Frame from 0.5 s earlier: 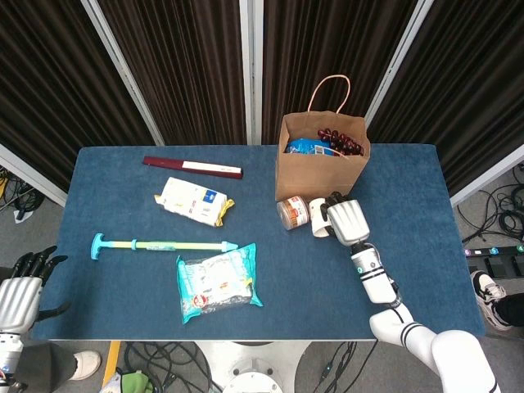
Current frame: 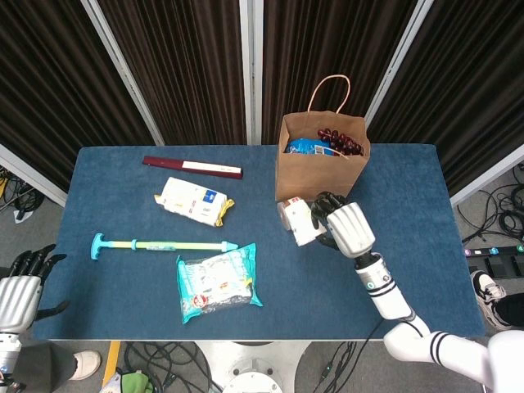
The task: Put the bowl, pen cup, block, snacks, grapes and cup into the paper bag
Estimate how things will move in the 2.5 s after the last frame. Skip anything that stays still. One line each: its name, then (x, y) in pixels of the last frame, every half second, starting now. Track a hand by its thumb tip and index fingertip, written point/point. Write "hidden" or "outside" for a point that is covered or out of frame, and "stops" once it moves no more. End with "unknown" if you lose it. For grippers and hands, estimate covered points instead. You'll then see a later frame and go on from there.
white paper cup: (305, 223) (344, 155) (364, 123) (348, 137) (347, 143) (347, 143)
right robot hand: (317, 237)/(316, 226) (363, 181)/(363, 167) (373, 139)/(379, 126) (350, 145)/(352, 128) (367, 158)/(388, 101) (386, 174)/(410, 119)

